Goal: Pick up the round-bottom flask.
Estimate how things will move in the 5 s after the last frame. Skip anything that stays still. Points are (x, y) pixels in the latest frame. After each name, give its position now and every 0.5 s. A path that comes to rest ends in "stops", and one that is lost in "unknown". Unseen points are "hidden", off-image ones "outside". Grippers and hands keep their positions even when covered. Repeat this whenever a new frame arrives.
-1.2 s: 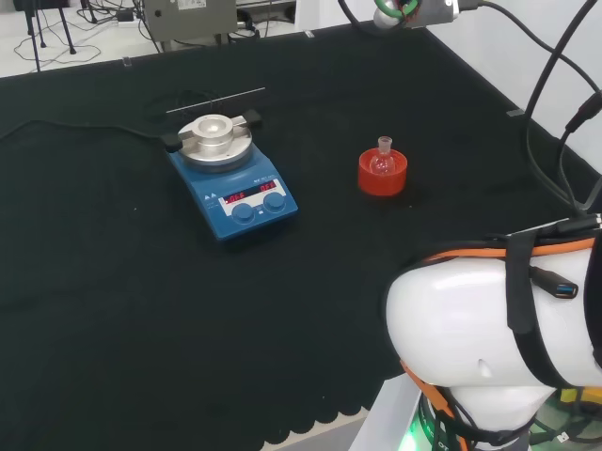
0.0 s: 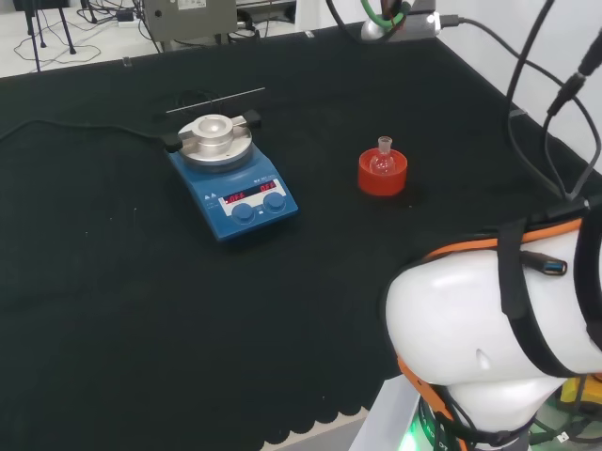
robot's hand: outside outside (348, 28) (361, 57) (383, 63) (385, 93) (380, 116) (382, 132) (394, 132) (384, 139) (385, 143)

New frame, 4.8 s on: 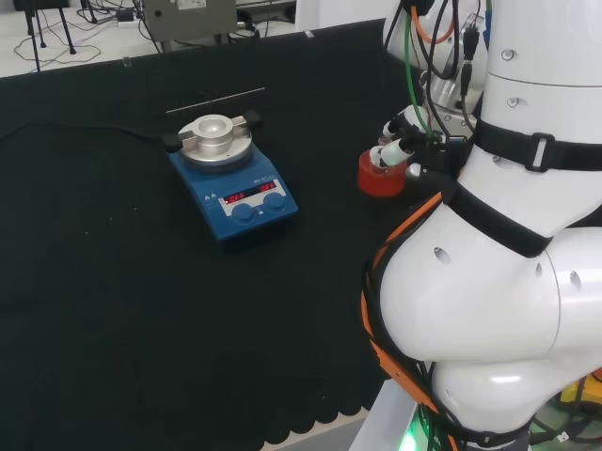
robot's hand: (385, 141) (385, 143) (391, 144) (386, 144) (384, 146) (384, 147) (387, 148) (372, 145) (367, 146) (362, 152) (366, 154)

